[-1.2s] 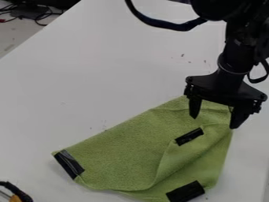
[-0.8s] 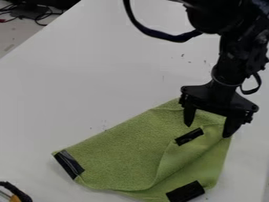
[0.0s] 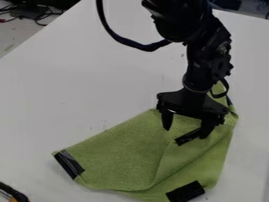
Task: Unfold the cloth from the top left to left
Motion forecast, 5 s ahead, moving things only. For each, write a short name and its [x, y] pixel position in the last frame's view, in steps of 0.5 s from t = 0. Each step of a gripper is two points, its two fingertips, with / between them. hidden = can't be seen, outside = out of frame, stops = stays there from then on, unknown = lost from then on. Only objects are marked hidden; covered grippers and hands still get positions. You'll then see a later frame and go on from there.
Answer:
green cloth with black tape: [161, 151] [161, 151] [161, 151] [160, 151] [159, 151] [159, 151] [159, 151] [159, 151] [163, 151] [167, 150] [172, 146]
black robot gripper: [167, 130]/[201, 139] [171, 138]/[202, 147] [178, 144]/[194, 146] [184, 141]/[193, 141] [189, 131]/[196, 133] [191, 103]/[197, 105] [177, 131]/[201, 136] [170, 146]/[205, 154] [176, 149]/[197, 154] [182, 143]/[192, 146] [184, 109]/[192, 113]

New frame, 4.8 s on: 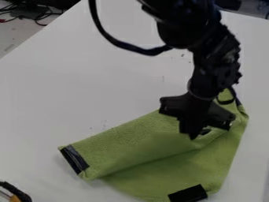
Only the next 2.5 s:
green cloth with black tape: [169, 150] [176, 136] [177, 110] [173, 104] [173, 107] [172, 110]
black robot gripper: [185, 136]/[192, 140] [179, 70]/[186, 74] [158, 26]/[165, 28] [154, 33]/[168, 36] [159, 55]/[184, 60] [165, 77]/[200, 85]

